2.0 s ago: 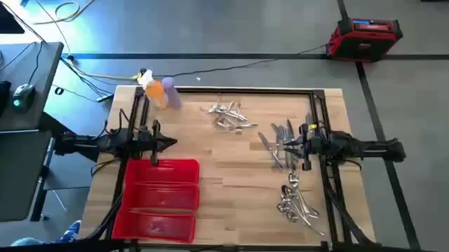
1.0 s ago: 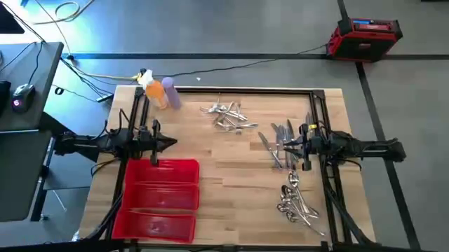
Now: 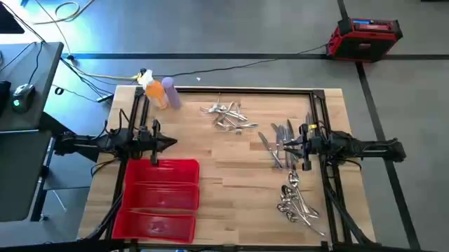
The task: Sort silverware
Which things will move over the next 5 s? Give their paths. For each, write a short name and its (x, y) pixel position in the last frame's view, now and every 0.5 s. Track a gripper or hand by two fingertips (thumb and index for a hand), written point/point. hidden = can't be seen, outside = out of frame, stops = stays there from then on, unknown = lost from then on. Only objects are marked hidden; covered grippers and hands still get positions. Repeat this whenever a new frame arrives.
silver fork: (239, 127) (239, 127) (239, 127) (239, 127) (239, 127) (239, 127) (239, 127) (240, 126) (237, 128) (212, 146) (187, 165)
silver fork: (239, 120) (239, 120) (239, 120) (239, 120) (239, 120) hidden hidden hidden hidden hidden (249, 120)
left gripper: (177, 142)/(177, 140) (177, 142)/(177, 140) (177, 142)/(177, 140) (177, 142)/(177, 140) (177, 142)/(177, 140) (177, 142)/(177, 140) (177, 142)/(177, 140) (177, 142)/(177, 140) (177, 141)/(177, 139) (175, 138)/(175, 136) (173, 134)/(173, 132)
right gripper: (283, 149)/(283, 143) (290, 139)/(291, 135) (291, 131)/(292, 127) (266, 129)/(268, 124) (241, 128)/(244, 121) (236, 128)/(237, 120) (235, 128)/(235, 120) (236, 127)/(237, 122) (235, 128)/(235, 126) (212, 146)/(213, 144) (190, 165)/(190, 162)

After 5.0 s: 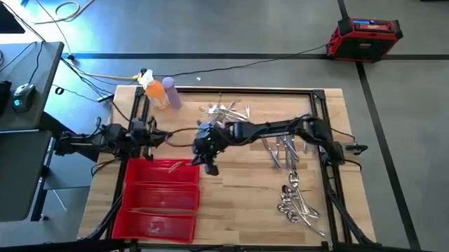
silver fork: (187, 165) (180, 176) (177, 178) (173, 178) stops
left gripper: (173, 134)/(173, 132) (168, 127)/(168, 125) stops
right gripper: (190, 165)/(190, 162) (173, 175)/(173, 166) (185, 154)/(184, 145) (213, 124)/(213, 115) (222, 118)/(222, 109) (224, 117)/(224, 110) (228, 116)/(228, 110) (236, 115)/(236, 108) (242, 115)/(242, 108) (243, 122)/(251, 116) (246, 126)/(254, 121)
hand on the right: outside outside outside outside (244, 250)/(247, 239) (246, 250)/(250, 241) (247, 251)/(250, 241) outside outside (262, 245)/(279, 230) (255, 245)/(270, 225)

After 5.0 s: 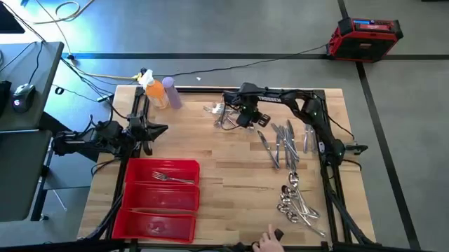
silver fork: (251, 118) (251, 118) (251, 118) (250, 119) (248, 125) (246, 132) (246, 132) (245, 134) (214, 149) (185, 166) (174, 171)
left gripper: (168, 128)/(168, 126) (168, 128)/(168, 126) (168, 128)/(168, 126) (168, 128)/(168, 126) (168, 128)/(168, 126) (168, 128)/(168, 126) (168, 128)/(168, 126) (168, 128)/(168, 126) (166, 124)/(166, 122) (163, 120)/(163, 118) (163, 120)/(163, 118)
right gripper: (246, 126)/(254, 121) (245, 124)/(253, 120) (246, 125)/(251, 122) (247, 127)/(250, 125) (245, 130)/(247, 128) (243, 133)/(245, 131) (242, 134)/(244, 132) (239, 136)/(240, 133) (205, 153)/(205, 150) (177, 170)/(177, 168) (176, 171)/(175, 169)

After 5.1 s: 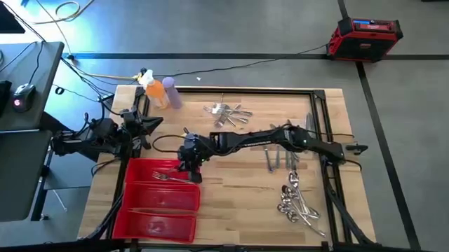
silver fork: (224, 111) (224, 111) (224, 111) (224, 111) (224, 111) (224, 111) (221, 114) (206, 134) (191, 153) (178, 170) (176, 173)
right gripper: (176, 171)/(175, 169) (176, 174)/(173, 166) (194, 144)/(193, 136) (218, 124)/(219, 115) (225, 118)/(226, 111) (228, 115)/(228, 110) (226, 116)/(226, 113) (210, 136)/(209, 133) (193, 156)/(193, 153) (181, 172)/(180, 169) (183, 175)/(182, 169)

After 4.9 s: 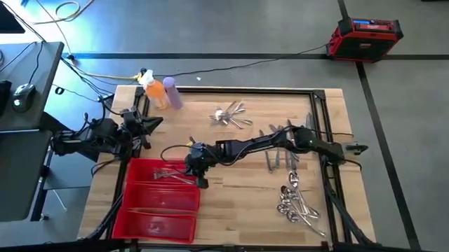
silver fork: (232, 119) (232, 119) hidden (232, 119) (226, 125) (215, 135) (203, 146) (177, 170) (177, 172) (175, 171) (173, 170)
right gripper: (184, 175)/(182, 170) (181, 173)/(180, 165) (209, 137)/(208, 130) (225, 127)/(224, 119) (224, 128)/(224, 122) (212, 138)/(212, 133) (200, 148)/(200, 145) (177, 174)/(177, 171) (179, 175)/(178, 170) (182, 164)/(180, 157) (204, 140)/(205, 133)

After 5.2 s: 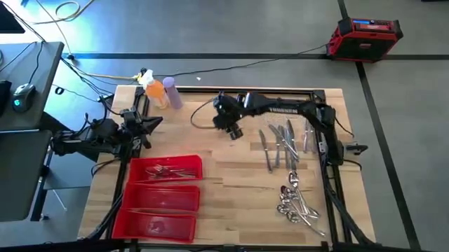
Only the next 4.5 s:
silver fork: hidden (228, 120) (229, 120) (238, 121) (249, 122) (250, 122) (248, 122) (235, 120) (210, 123) (185, 150)
right gripper: (218, 130)/(222, 122) (224, 126)/(231, 119) (227, 124)/(231, 121) (236, 124)/(239, 121) (248, 125)/(251, 123) (251, 126)/(254, 125) (248, 126)/(250, 124) (234, 123)/(236, 121) (208, 125)/(208, 123) (186, 154)/(185, 151)
hand on the right: outside (234, 241)/(248, 240) (237, 243)/(248, 240) outside (255, 249)/(265, 235) (248, 249)/(259, 229) (255, 248)/(263, 233) outside outside outside

